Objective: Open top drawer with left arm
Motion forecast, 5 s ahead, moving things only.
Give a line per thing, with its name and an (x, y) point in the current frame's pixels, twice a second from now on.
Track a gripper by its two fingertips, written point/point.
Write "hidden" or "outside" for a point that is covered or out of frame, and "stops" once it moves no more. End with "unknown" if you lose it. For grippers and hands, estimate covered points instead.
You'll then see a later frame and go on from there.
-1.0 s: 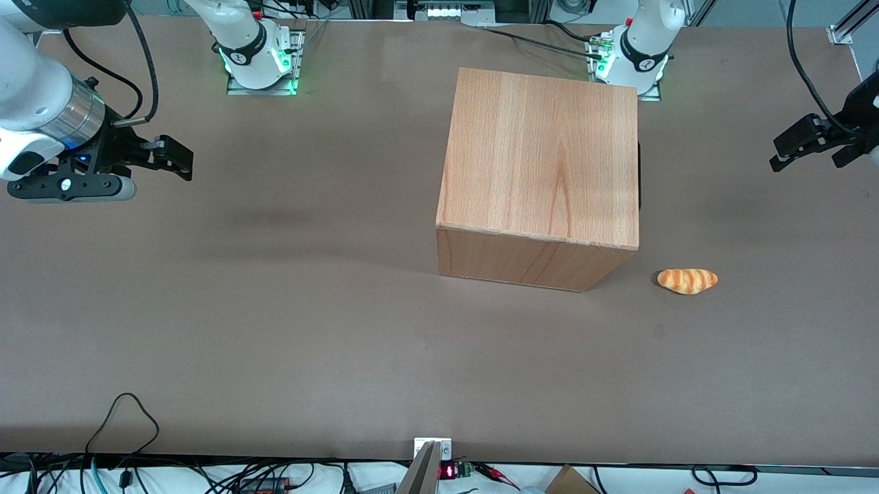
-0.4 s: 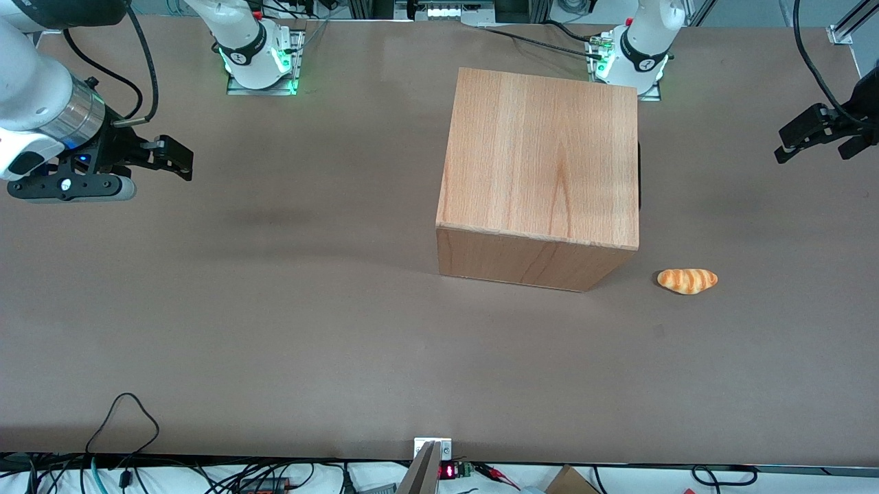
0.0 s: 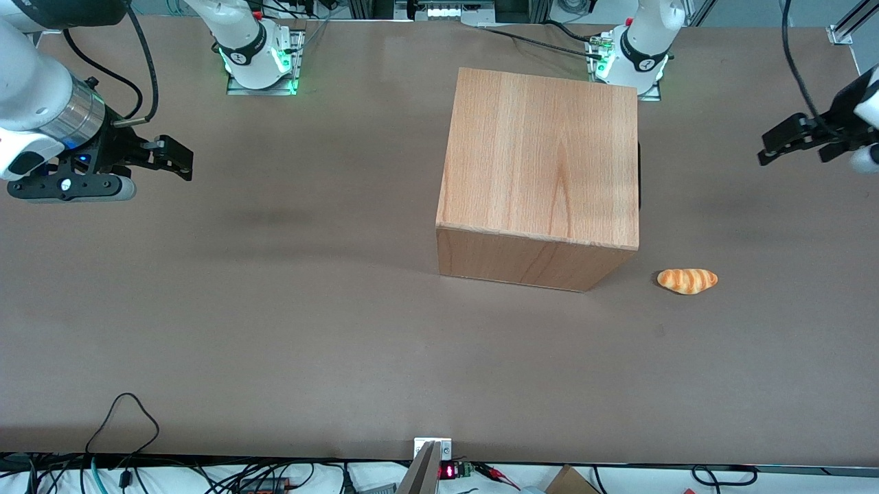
wooden top drawer with black handle: (564, 181) (564, 181) (564, 181) (564, 181) (564, 181) (564, 181) (564, 181) (566, 181) (582, 183) (603, 185) (631, 186)
gripper: (762, 160)/(818, 157) (707, 169)/(754, 170) (671, 178)/(714, 182) (651, 182)/(692, 187) (640, 185)/(680, 191) (638, 184)/(677, 191) (634, 186)/(673, 193) (633, 190)/(670, 197) (645, 193)/(683, 199) (671, 197)/(708, 200) (698, 201)/(735, 203)

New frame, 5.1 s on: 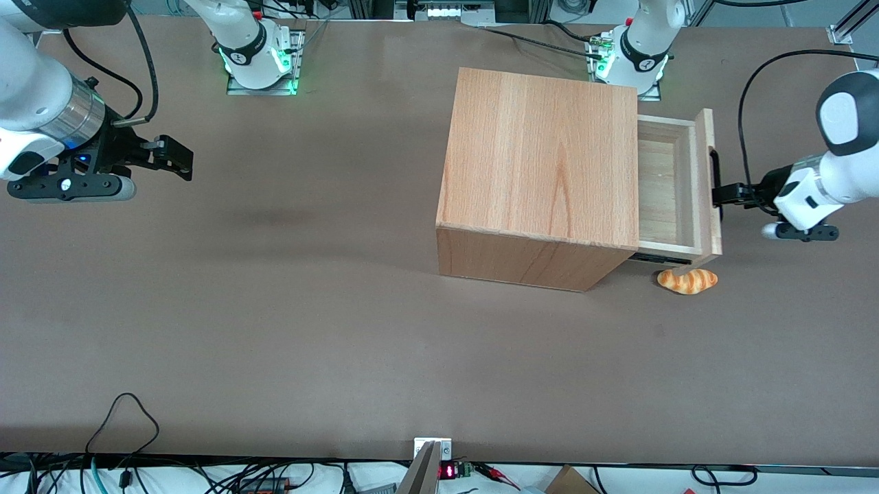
wooden top drawer with black handle: (639, 187) (656, 188) (659, 188) stops
gripper: (707, 202)/(744, 204) (726, 204)/(762, 205) (730, 205)/(765, 206) (739, 202)/(771, 203) (771, 196)/(805, 198) (804, 189)/(843, 194) (797, 185)/(843, 191) (771, 170)/(826, 175) (777, 157)/(838, 160) (781, 152)/(843, 153) (785, 151)/(847, 151)

